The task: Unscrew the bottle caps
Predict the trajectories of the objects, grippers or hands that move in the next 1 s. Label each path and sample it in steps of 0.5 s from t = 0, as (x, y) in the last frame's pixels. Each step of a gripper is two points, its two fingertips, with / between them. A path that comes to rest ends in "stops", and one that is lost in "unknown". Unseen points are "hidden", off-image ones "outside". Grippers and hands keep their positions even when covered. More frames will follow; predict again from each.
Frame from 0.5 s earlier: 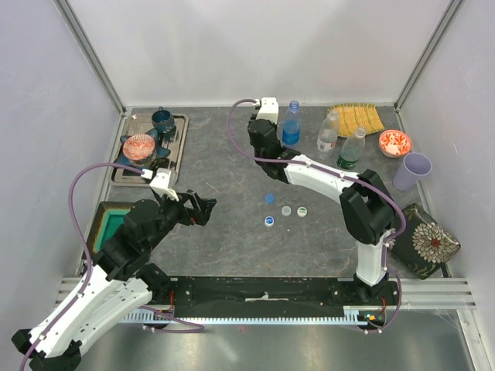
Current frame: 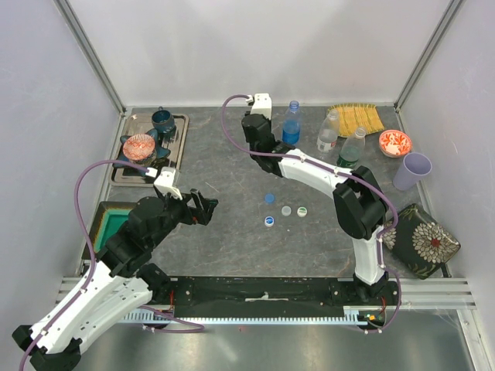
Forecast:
robot's right gripper: (256, 125)/(263, 125) (250, 130)/(269, 128) (256, 115)/(282, 114)

